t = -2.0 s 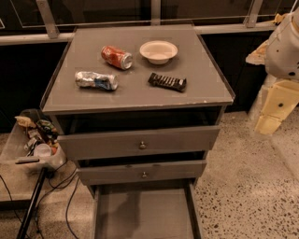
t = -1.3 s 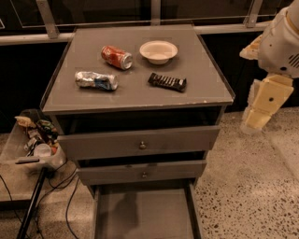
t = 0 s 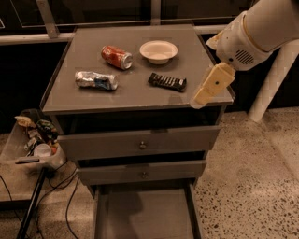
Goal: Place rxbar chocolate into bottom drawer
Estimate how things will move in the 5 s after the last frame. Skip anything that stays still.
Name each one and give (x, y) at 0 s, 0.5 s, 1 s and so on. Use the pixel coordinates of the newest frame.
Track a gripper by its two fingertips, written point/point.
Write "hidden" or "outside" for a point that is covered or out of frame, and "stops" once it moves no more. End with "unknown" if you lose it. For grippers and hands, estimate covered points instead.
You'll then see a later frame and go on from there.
robot gripper with yellow fingers: (194, 106)/(207, 43) (187, 104)/(199, 43) (178, 101)/(191, 46) (176, 101)/(189, 49) (174, 102)/(187, 51) (170, 100)/(181, 54) (167, 95)/(177, 54) (164, 96)/(174, 56) (166, 96)/(175, 57) (167, 95)/(178, 58) (168, 95)/(178, 61)

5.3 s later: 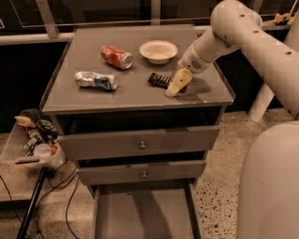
black chocolate rxbar: (167, 82) (167, 82) (167, 82) (166, 83) (170, 82) (176, 81) (182, 84) (185, 93) (186, 109) (186, 122) (182, 131)
robot gripper with yellow fingers: (169, 95)/(178, 63) (168, 91)/(173, 73) (168, 90)/(171, 77) (168, 89)/(171, 79) (172, 89)/(174, 78) (178, 88)/(180, 77) (184, 91)/(186, 78) (188, 100)/(189, 86) (189, 116)/(191, 101) (189, 131)/(191, 115) (185, 140)/(188, 124)

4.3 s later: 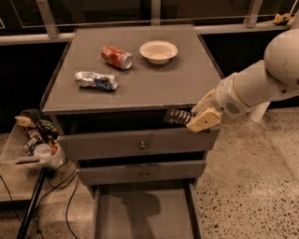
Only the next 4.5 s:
black chocolate rxbar: (187, 119) (183, 128) (179, 137) (169, 158) hidden hidden hidden hidden hidden hidden
robot gripper with yellow fingers: (190, 127)/(192, 112) (186, 137)/(189, 121) (183, 147)/(186, 131) (172, 167)/(176, 152) (168, 175)/(171, 166) (168, 176)/(168, 173) (168, 176)/(168, 173) (167, 176)/(168, 173) (164, 187)/(176, 163) (160, 197)/(184, 154)

